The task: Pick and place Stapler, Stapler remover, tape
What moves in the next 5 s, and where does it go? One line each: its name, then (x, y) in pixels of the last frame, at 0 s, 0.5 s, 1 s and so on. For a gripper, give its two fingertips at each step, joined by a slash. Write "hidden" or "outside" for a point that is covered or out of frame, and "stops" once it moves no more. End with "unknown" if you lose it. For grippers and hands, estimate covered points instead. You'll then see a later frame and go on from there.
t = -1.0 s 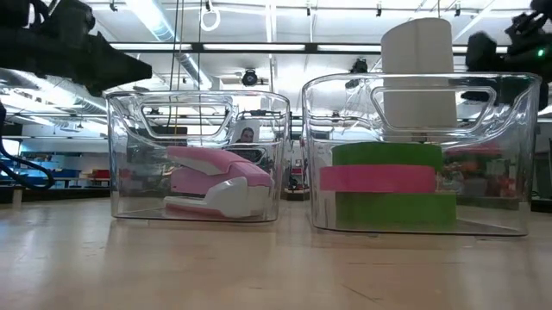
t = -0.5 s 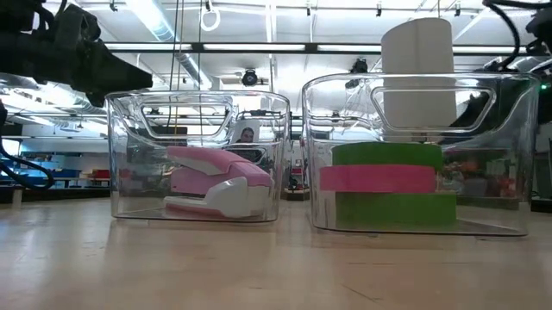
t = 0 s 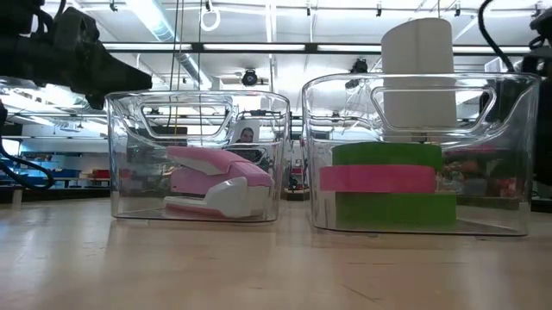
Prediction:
robot's left gripper: (152, 83)/(151, 78) (148, 74)/(148, 69) (150, 89)/(152, 85) (149, 93)/(151, 90) (149, 93)/(151, 90) (149, 93)/(151, 90) (149, 93)/(151, 89) (149, 92)/(151, 89) (149, 92)/(151, 89) (149, 92)/(151, 89) (150, 88)/(152, 84)
robot's right gripper: (492, 156)/(492, 177) (453, 36)/(445, 65) (443, 24)/(435, 49) (436, 43)/(429, 65) (426, 77)/(426, 92) (425, 84)/(423, 94) (427, 88)/(422, 96) (442, 103)/(430, 110) (440, 104)/(430, 114) (445, 63)/(433, 77) (444, 59)/(432, 74)

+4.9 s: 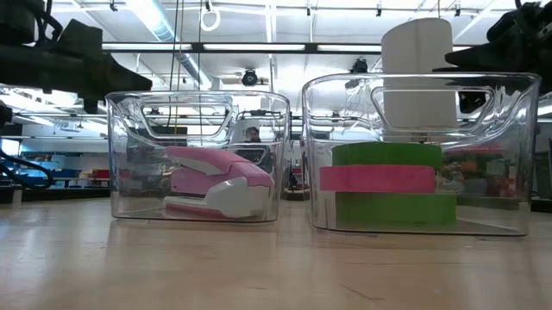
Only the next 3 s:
robot's left gripper: (150, 89)/(152, 85) (150, 85)/(151, 81) (138, 72)/(132, 66) (142, 74)/(137, 66) stops

